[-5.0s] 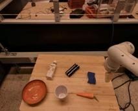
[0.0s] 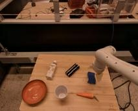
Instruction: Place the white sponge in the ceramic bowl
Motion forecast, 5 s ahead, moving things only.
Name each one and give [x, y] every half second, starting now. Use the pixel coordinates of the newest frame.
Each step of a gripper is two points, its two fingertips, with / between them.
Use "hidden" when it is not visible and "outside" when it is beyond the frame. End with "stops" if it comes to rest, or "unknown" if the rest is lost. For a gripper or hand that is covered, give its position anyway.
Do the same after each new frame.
robot's right gripper: [98, 80]/[88, 68] [98, 80]/[88, 69] [99, 82]/[89, 70] [99, 82]/[89, 71] [99, 82]/[89, 71] [99, 82]/[89, 72] [97, 82]/[90, 73] [97, 81]/[90, 74] [97, 81]/[91, 75] [97, 81]/[93, 76] [99, 82]/[92, 75]

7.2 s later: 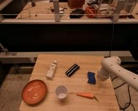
blue sponge: [91, 78] [91, 78] [91, 78] [91, 78] [91, 78] [91, 78] [91, 78] [90, 78] [90, 77] [90, 76] [89, 75]
robot's right gripper: [99, 82]/[96, 79] [100, 82]/[97, 79] [103, 83]/[94, 75] [103, 82]/[91, 73] [99, 80]/[87, 74] [95, 79]/[84, 75] [91, 79]/[88, 77] [89, 77]/[88, 77] [89, 77]/[89, 76] stops

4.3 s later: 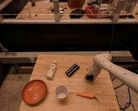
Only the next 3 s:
blue sponge: [90, 76] [89, 75] [89, 75] [89, 74] [87, 74] [85, 73] [83, 73]
robot's right gripper: [90, 77]/[89, 76] [89, 76]/[89, 76] [89, 75]/[88, 75] [89, 75]/[88, 75] [87, 74]/[86, 74] [85, 74]/[84, 73] [83, 74]/[82, 74]

